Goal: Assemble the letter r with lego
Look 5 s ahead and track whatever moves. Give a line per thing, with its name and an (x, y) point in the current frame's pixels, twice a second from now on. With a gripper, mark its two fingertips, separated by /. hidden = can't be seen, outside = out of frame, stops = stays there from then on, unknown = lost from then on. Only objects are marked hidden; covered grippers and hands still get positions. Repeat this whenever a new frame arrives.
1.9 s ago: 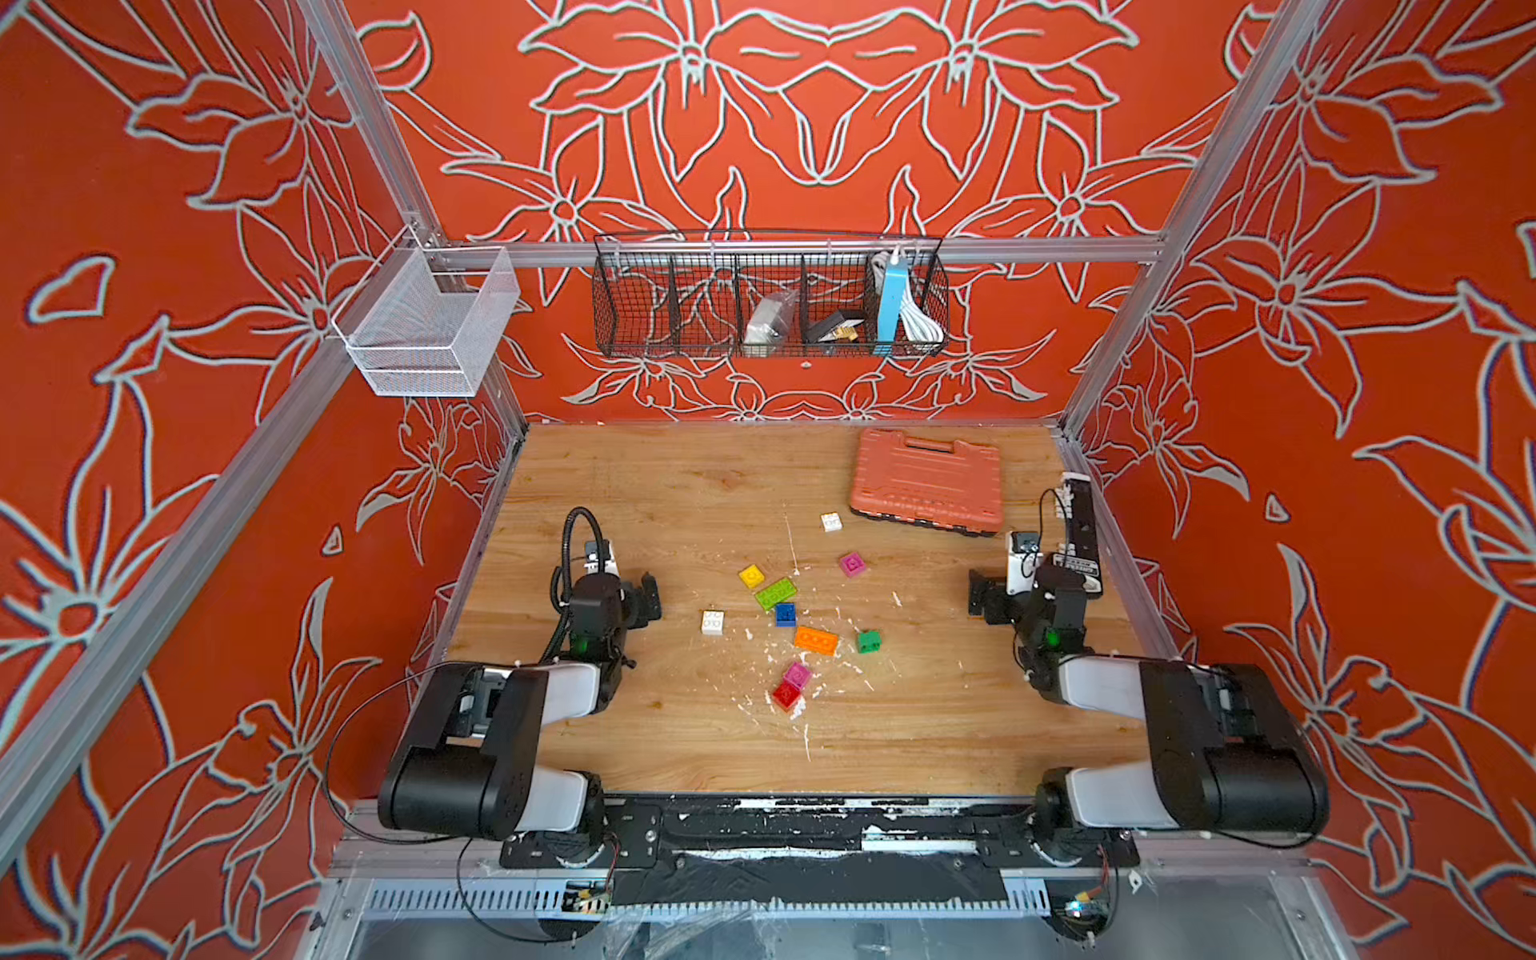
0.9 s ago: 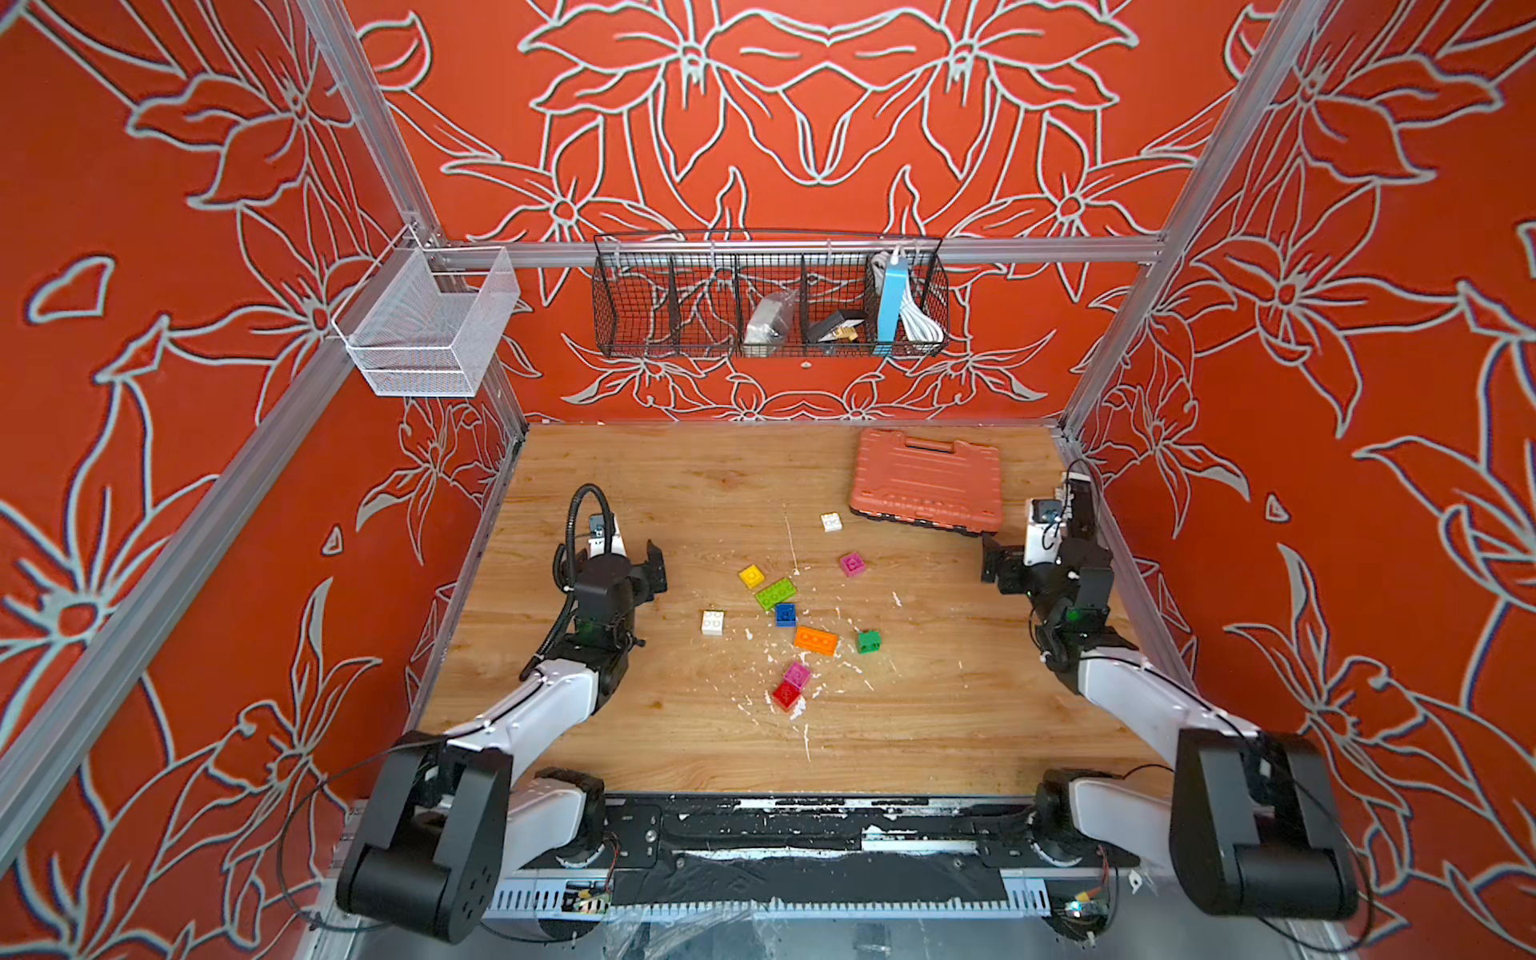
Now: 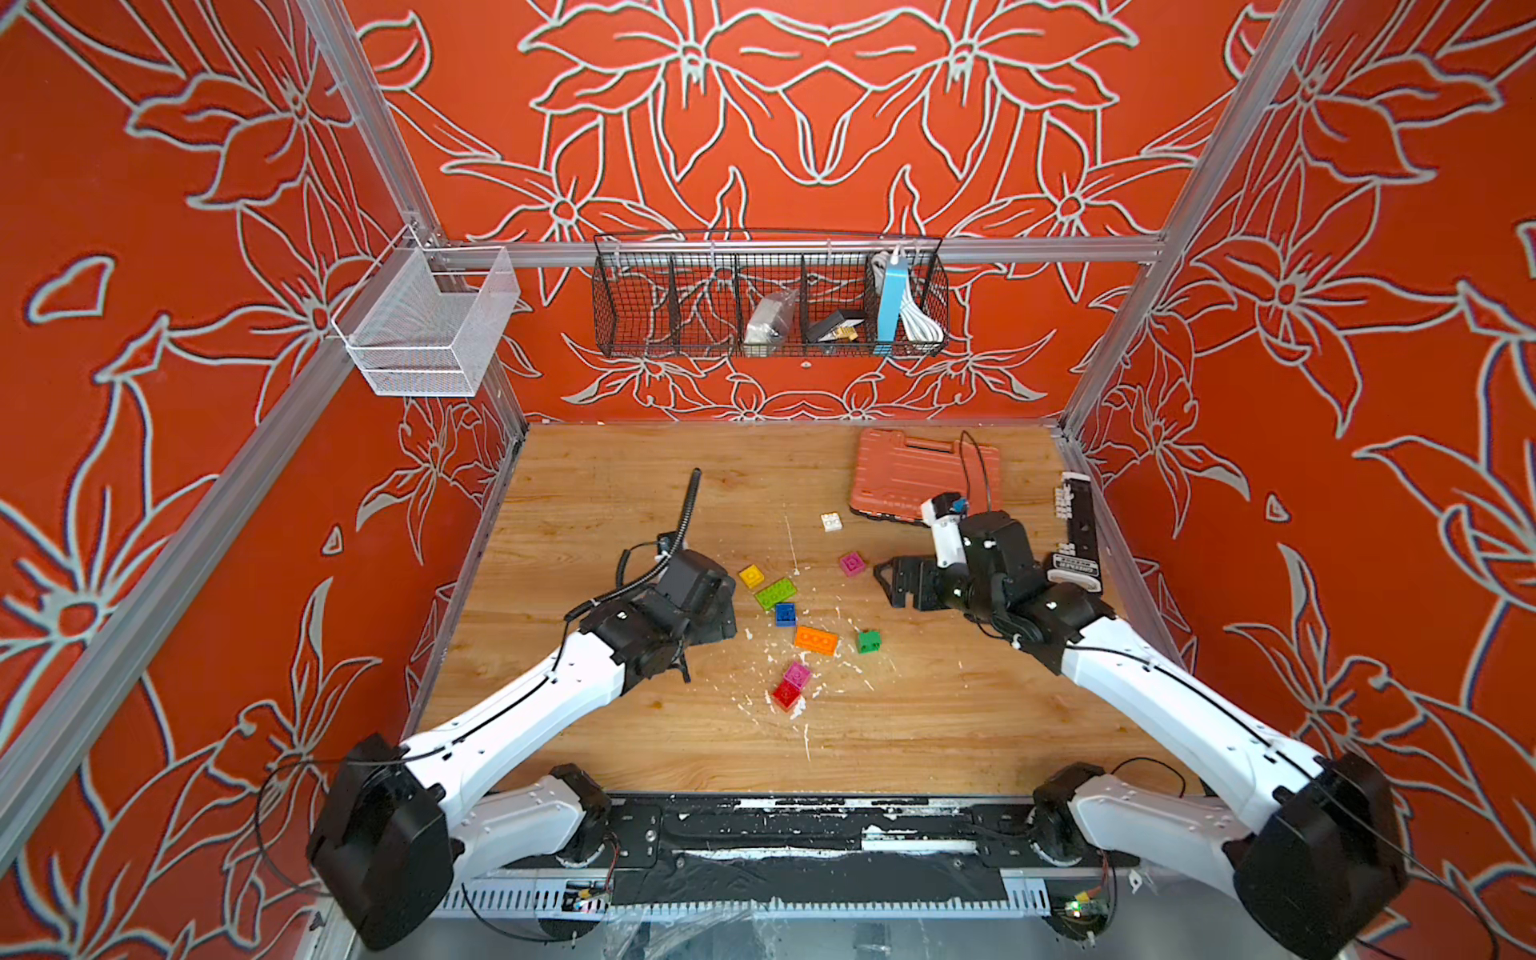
red lego brick: (785, 694) (785, 694) hidden hidden hidden (797, 600) (801, 597) (807, 587) stops
robot's left gripper: (669, 612)/(724, 603) (753, 649)/(798, 660) (768, 681)/(809, 702) (778, 685)/(806, 702) (783, 695)/(799, 705) (799, 607)/(816, 617) (793, 574)/(807, 596) (811, 553)/(818, 581) (821, 562)/(825, 592) stops
robot's right gripper: (878, 568)/(930, 565) (878, 627)/(931, 620) (885, 627)/(935, 624) (889, 629)/(939, 625) (894, 628)/(942, 624) (912, 587)/(965, 582) (890, 549)/(936, 549) (865, 541)/(874, 541) (845, 562)/(840, 556) (816, 582)/(813, 579) (813, 581)/(811, 580)

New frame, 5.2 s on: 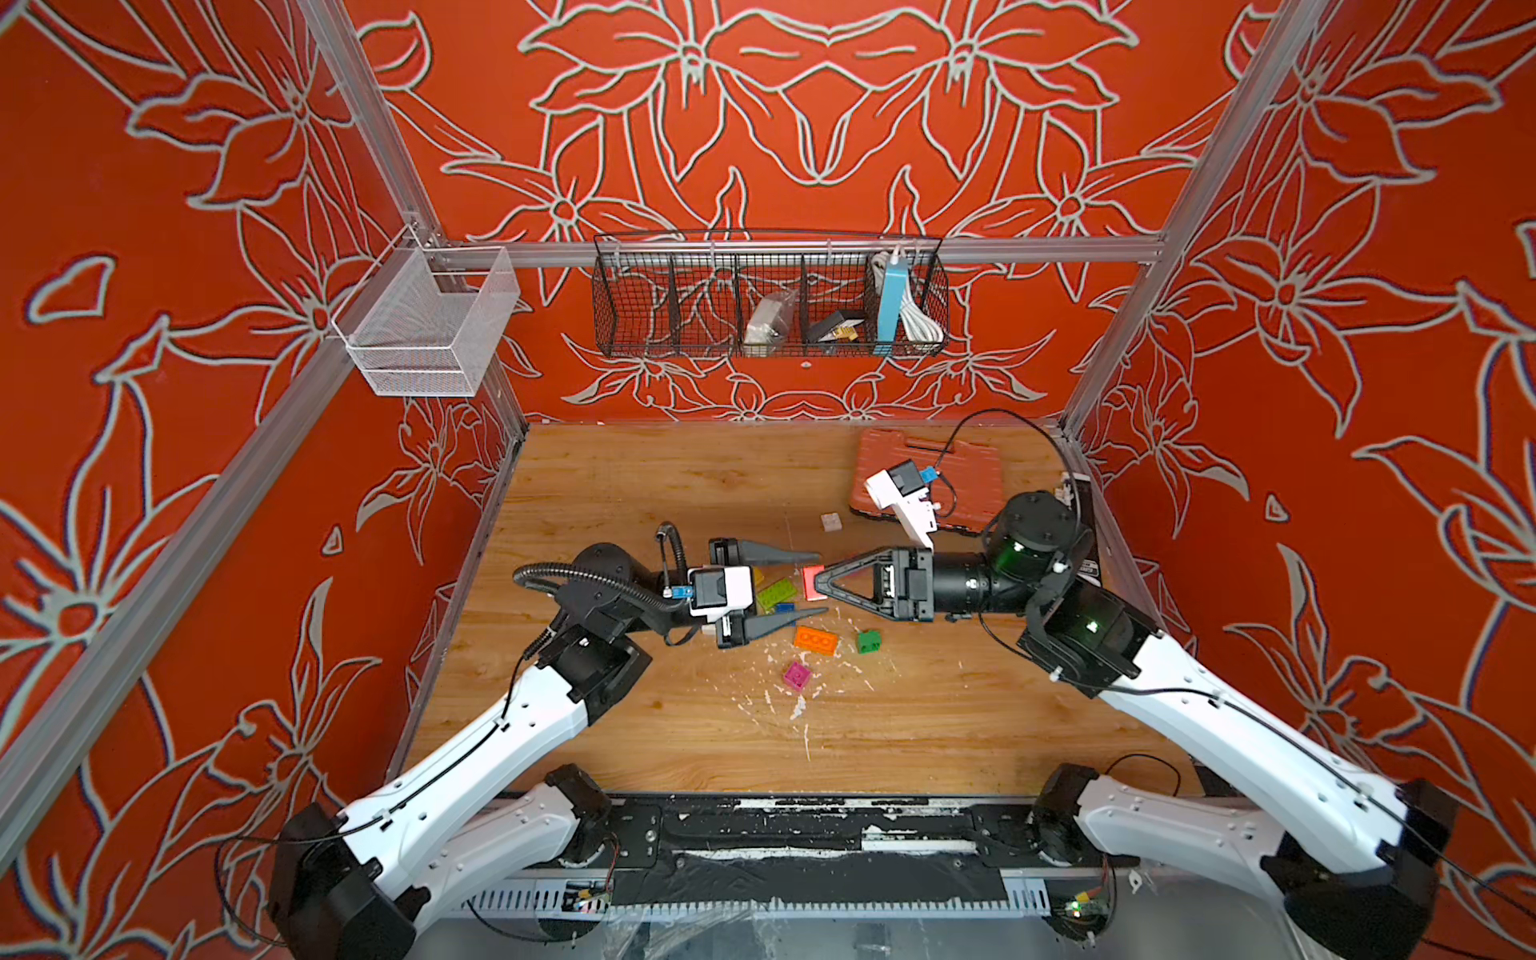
robot's left gripper: (819, 558)/(825, 607) (734, 557)/(780, 592) (677, 634)/(735, 619) (650, 652)/(700, 618) (621, 638)/(648, 585) (613, 664)/(639, 606) stops
robot's right gripper: (815, 580)/(814, 578) (862, 572)/(879, 567) (856, 584)/(875, 577) (771, 617)/(781, 602) (724, 616)/(729, 599) (712, 621)/(714, 604) stops

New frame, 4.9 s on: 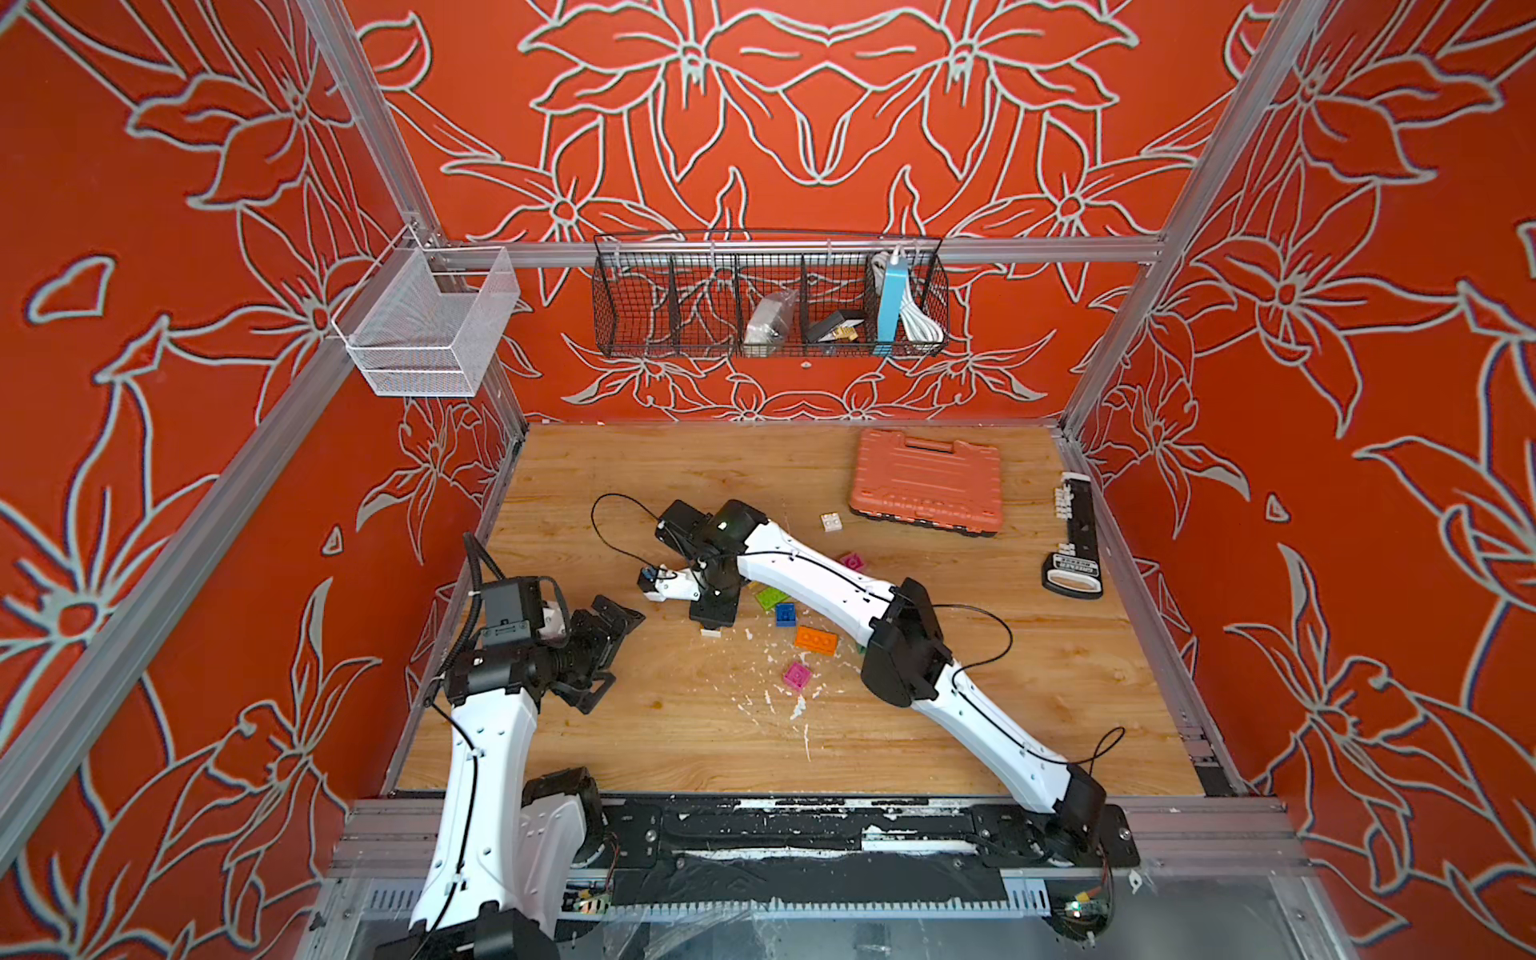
white lego brick: (713, 622) (713, 622) (720, 626) hidden hidden hidden hidden hidden (859, 653) stops
robot's left gripper: (614, 674)/(642, 617) (614, 675)/(642, 619) (608, 665)/(640, 611) (666, 666)/(716, 637) (693, 665)/(746, 645) (691, 664)/(744, 645) (687, 665)/(741, 645) (680, 668)/(737, 650) (720, 663)/(772, 666) (771, 663)/(818, 680) (781, 668)/(812, 681)
robot's right gripper: (709, 628)/(713, 610) (710, 631)/(716, 614) (726, 622)/(738, 607) (851, 619)/(869, 611) (878, 672)/(896, 664) (864, 666)/(882, 657) (852, 648)/(869, 639) (842, 652)/(875, 636) (861, 624)/(906, 618) (896, 622)/(934, 630) (897, 622)/(934, 629)

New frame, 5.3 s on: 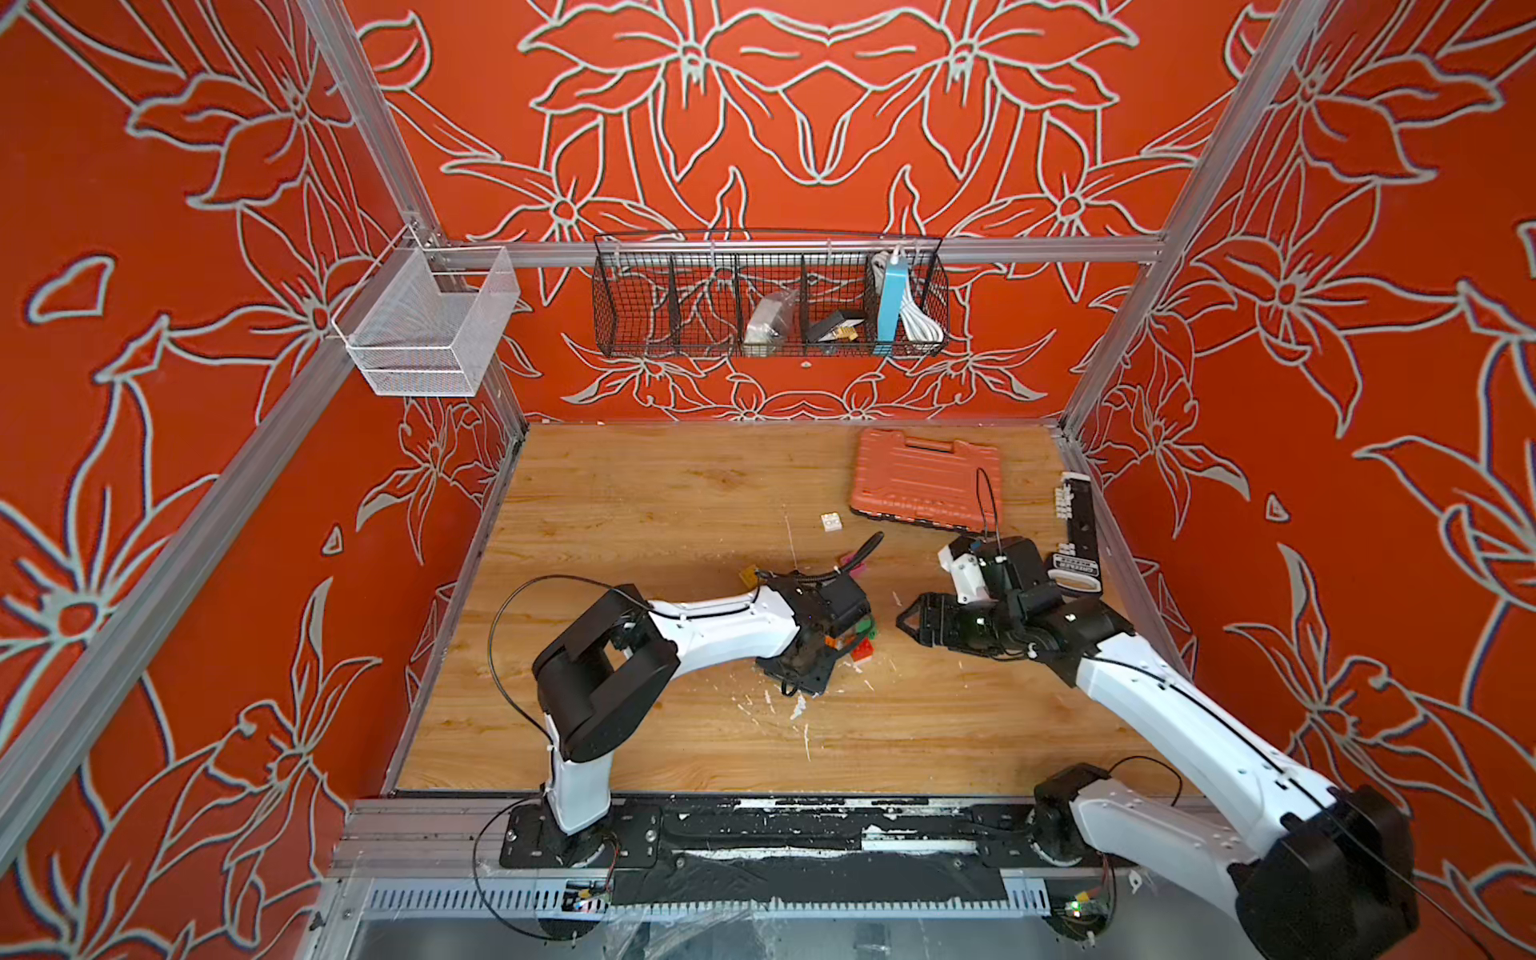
pink lego brick: hidden hidden (768, 590) (780, 552) (793, 555) (806, 558) stops
robot's left gripper: (788, 671)/(808, 680) (792, 625)/(811, 632) (766, 581)/(782, 596) (780, 543)/(791, 567) (808, 541)/(812, 571) (813, 547)/(816, 576) stops
robot's right gripper: (899, 621)/(935, 628) (898, 598)/(943, 605) (878, 567)/(917, 571) (869, 539)/(892, 540) (859, 551)/(868, 531) (819, 549)/(824, 538) (809, 568)/(812, 563) stops

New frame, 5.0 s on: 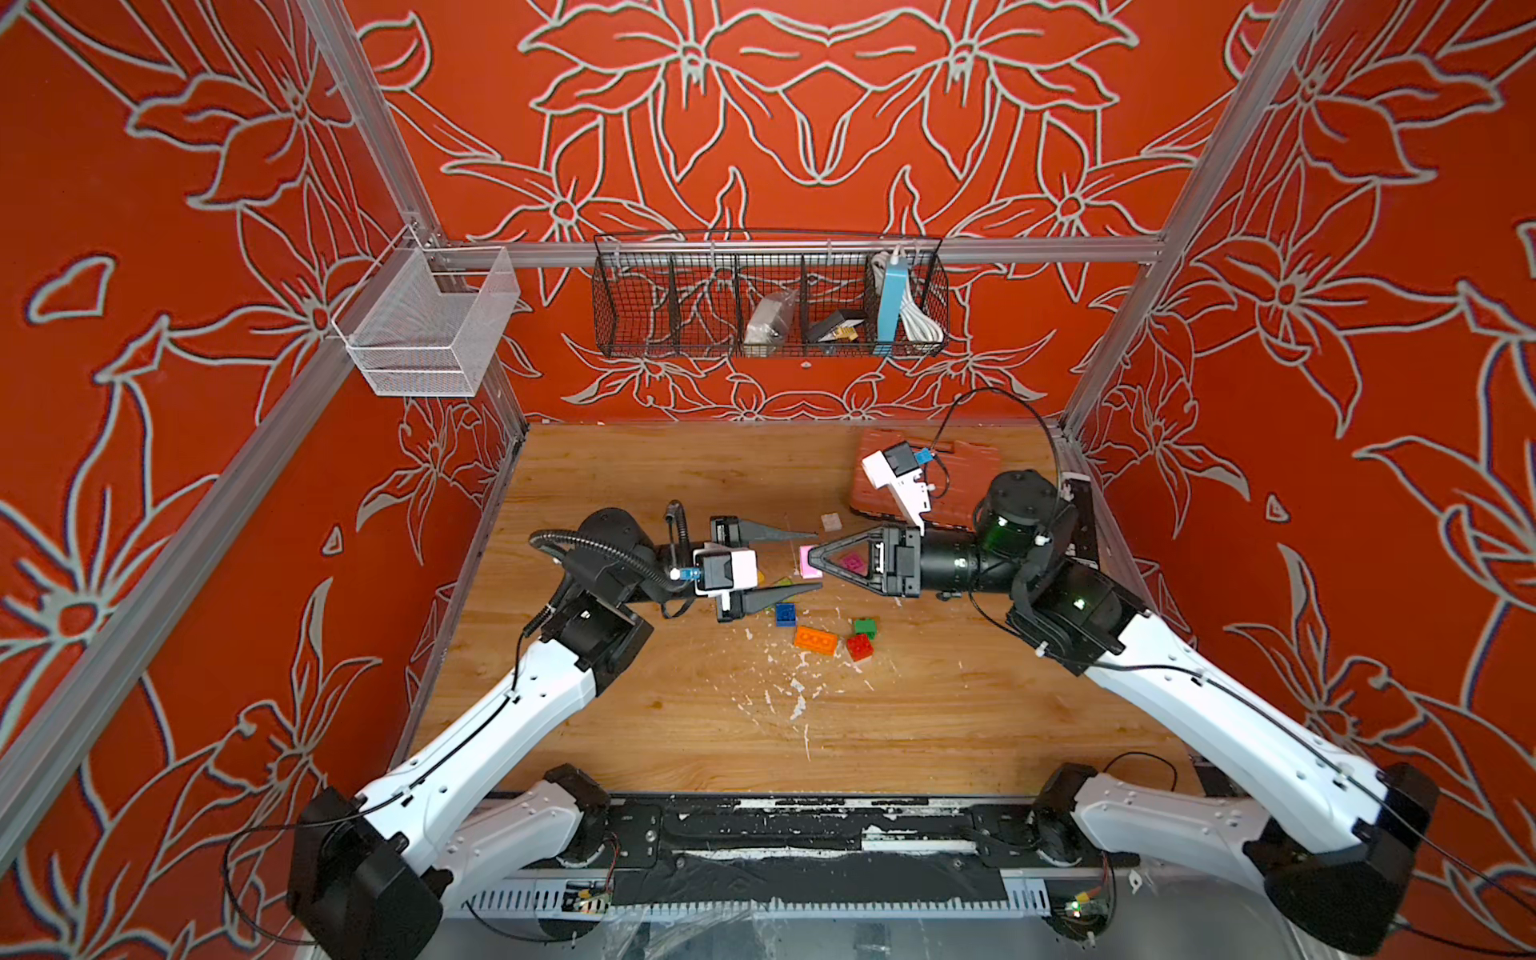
white lego brick: (859, 653) (859, 653) (859, 653) (859, 653) (859, 653) (859, 653) (859, 653) hidden hidden hidden (826, 602)
robot's left gripper: (816, 538)/(820, 585) (791, 543)/(807, 625) (747, 592)/(788, 627) (701, 616)/(758, 616) (697, 643)/(754, 636) stops
robot's right gripper: (809, 559)/(810, 558) (863, 562)/(880, 559) (880, 603)/(899, 598) (870, 623)/(889, 617) (860, 640)/(878, 633) (853, 641)/(871, 634) (851, 641)/(868, 635) (848, 645)/(866, 637) (851, 649)/(869, 642) (842, 630)/(860, 621) (820, 594)/(836, 585)

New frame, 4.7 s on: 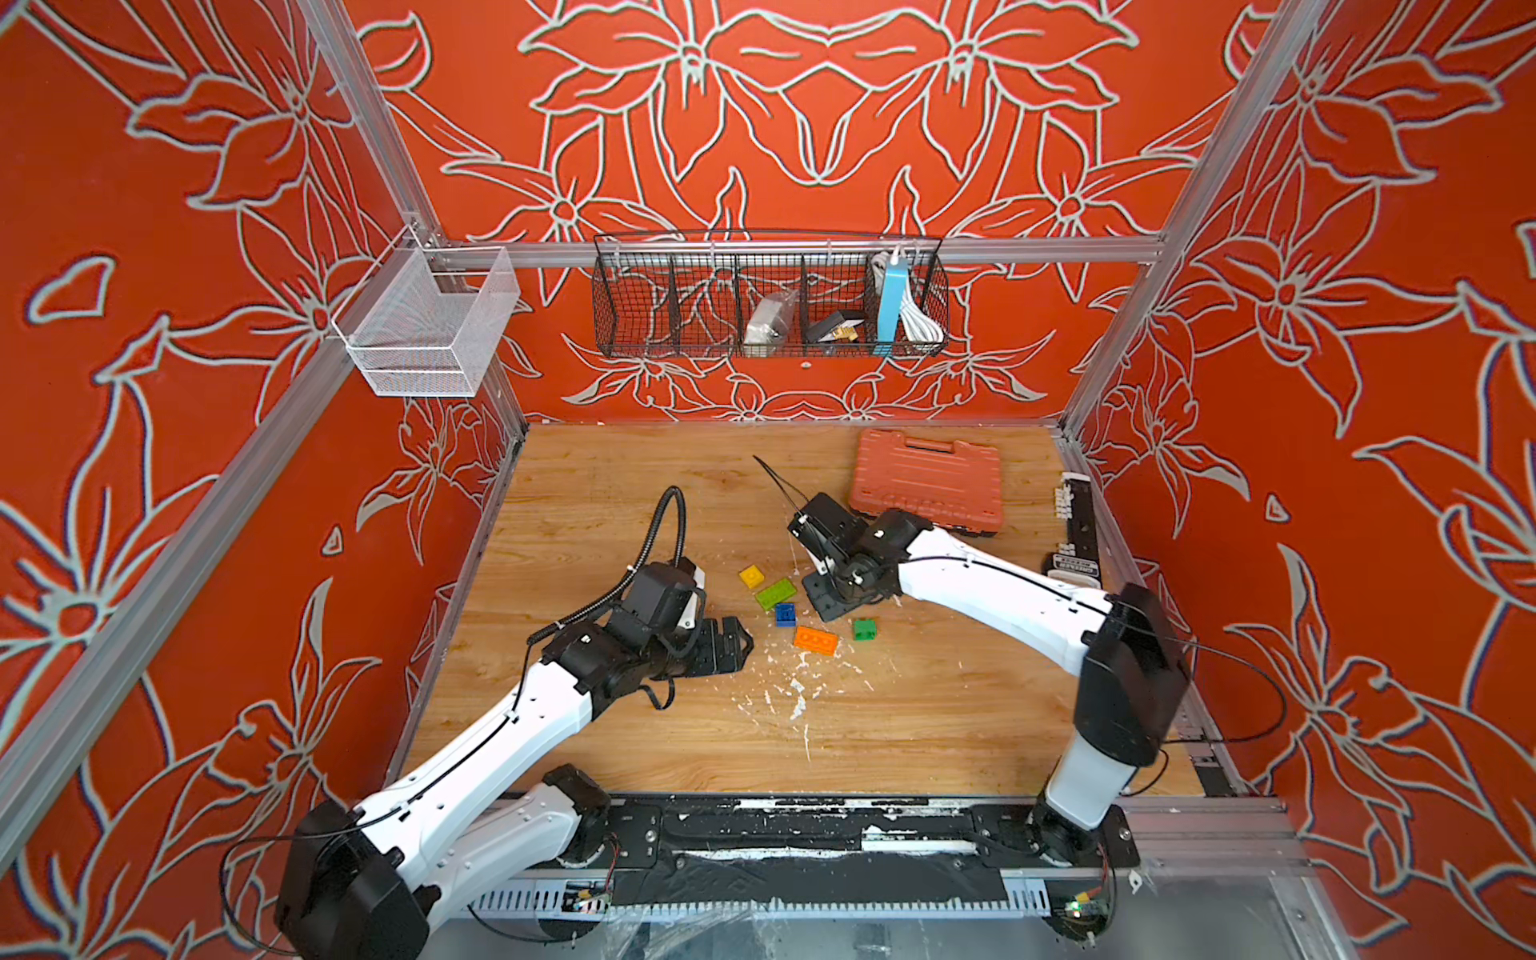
yellow lego brick: (751, 576) (751, 576) (751, 576) (751, 576) hidden (751, 576) (751, 576) hidden hidden (773, 535) (780, 545)
robot's left gripper: (699, 652)/(752, 644) (701, 653)/(754, 647) (696, 654)/(752, 647) (694, 646)/(748, 640) (720, 597)/(769, 587) (738, 571)/(775, 560) (737, 578)/(767, 565) (740, 585)/(765, 574) (745, 581)/(760, 574) (765, 556)/(781, 550) (779, 559)/(790, 553)
robot's right gripper: (824, 600)/(841, 591) (818, 593)/(835, 584) (816, 602)/(835, 591) (813, 596)/(846, 578) (870, 583)/(919, 575) (887, 591)/(934, 587) (885, 595)/(930, 591) (883, 597)/(928, 593) (883, 597)/(926, 593) (874, 583)/(918, 572) (850, 535)/(876, 505)

